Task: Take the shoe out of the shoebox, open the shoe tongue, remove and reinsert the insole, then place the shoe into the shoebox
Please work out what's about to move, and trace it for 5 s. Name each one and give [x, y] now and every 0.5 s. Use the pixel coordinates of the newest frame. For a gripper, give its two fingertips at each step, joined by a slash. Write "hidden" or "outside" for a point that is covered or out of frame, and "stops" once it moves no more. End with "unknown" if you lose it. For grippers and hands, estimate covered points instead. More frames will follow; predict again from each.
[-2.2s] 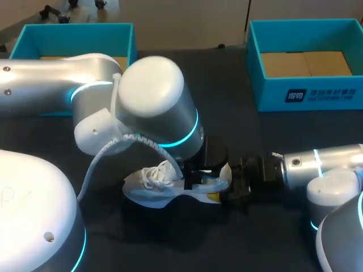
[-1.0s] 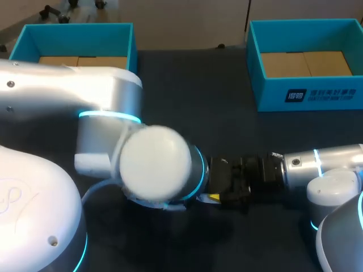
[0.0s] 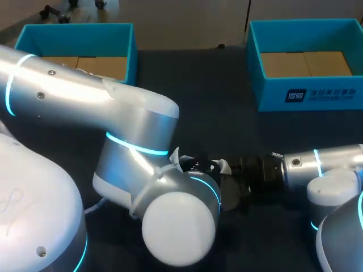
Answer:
blue and black insole: [179, 179] [179, 178] [179, 178] hidden hidden hidden hidden hidden hidden hidden [190, 175]
robot's left gripper: [205, 170]/[204, 183] [207, 169]/[206, 181] [207, 172]/[207, 174] [209, 166]/[209, 167] [214, 161]/[214, 163] [219, 159]/[219, 161] [224, 154]/[227, 166] [216, 161]/[219, 175] [208, 159]/[212, 172] [207, 154]/[210, 166] [210, 159]/[210, 160]

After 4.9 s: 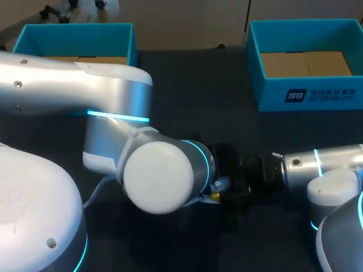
robot's left gripper: [209, 156]/[211, 163] [212, 155]/[213, 155] [208, 159]/[209, 160] [206, 162]/[206, 163] [200, 160]/[204, 175] [199, 167]/[202, 183] [201, 176]/[204, 190] [205, 178]/[208, 189] [207, 175]/[210, 185] [207, 171]/[212, 181] [209, 167]/[213, 176]

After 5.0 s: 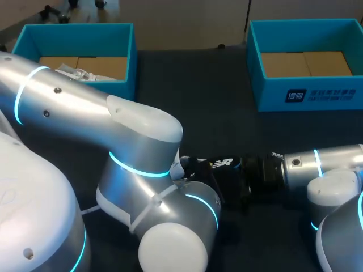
robot's left gripper: [209, 167]/[213, 177] [208, 166]/[212, 176] [204, 168]/[209, 178] [203, 165]/[213, 185] [206, 163]/[217, 186] [204, 159]/[216, 181] [202, 158]/[213, 178] [202, 158]/[213, 178] [204, 160]/[212, 175] [205, 160]/[212, 174] [207, 161]/[213, 173]

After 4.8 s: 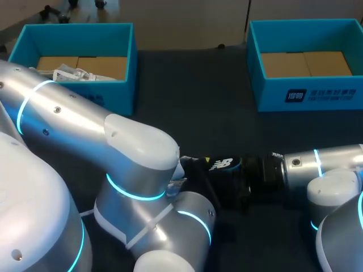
blue and black insole: [191, 174] [192, 173] [192, 173] [195, 171] [201, 167] [210, 162] [214, 155] [220, 147] [225, 139] [229, 133] [229, 118]
robot's left gripper: [206, 161]/[213, 174] [208, 163]/[212, 172] [209, 167]/[210, 169] [212, 161]/[213, 163] [218, 154]/[219, 156] [227, 145]/[228, 147] [230, 137]/[231, 138] [241, 127]/[242, 128] [252, 113]/[253, 115] [248, 114]/[249, 115] [247, 100]/[248, 101]

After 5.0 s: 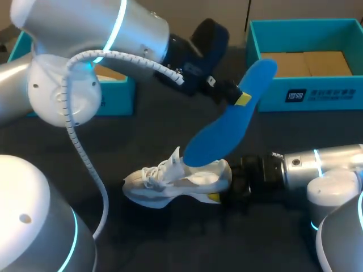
blue and black insole: [229, 118] [229, 103] [229, 88] [225, 79] [221, 72] [217, 64] [199, 65] [185, 62] [180, 63] [177, 65] [177, 65]
robot's left gripper: [247, 100]/[248, 101] [243, 91]/[244, 92] [242, 70]/[243, 71] [244, 52]/[244, 53] [230, 46]/[230, 47] [228, 41]/[228, 42] [206, 34]/[206, 35] [189, 28]/[189, 29] [182, 26]/[181, 27] [181, 28]/[180, 29] [180, 29]/[180, 30]
robot's right gripper: [208, 195]/[208, 173] [208, 195]/[208, 173] [208, 195]/[208, 173] [208, 195]/[208, 173] [208, 195]/[208, 173] [208, 195]/[208, 173] [208, 195]/[208, 173] [208, 195]/[208, 173] [208, 195]/[208, 173] [208, 197]/[207, 173] [214, 199]/[214, 173]

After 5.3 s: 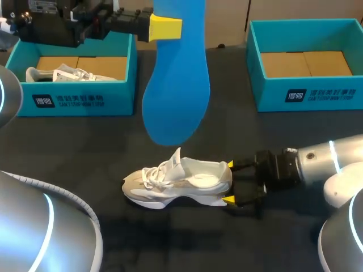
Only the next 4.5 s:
robot's right gripper: [223, 200]/[222, 173] [234, 187]/[234, 162] [228, 178]/[229, 154] [223, 174]/[228, 150] [217, 180]/[222, 154] [214, 182]/[218, 156] [209, 168]/[210, 142] [205, 171]/[206, 145] [200, 173]/[202, 148] [202, 176]/[203, 157]

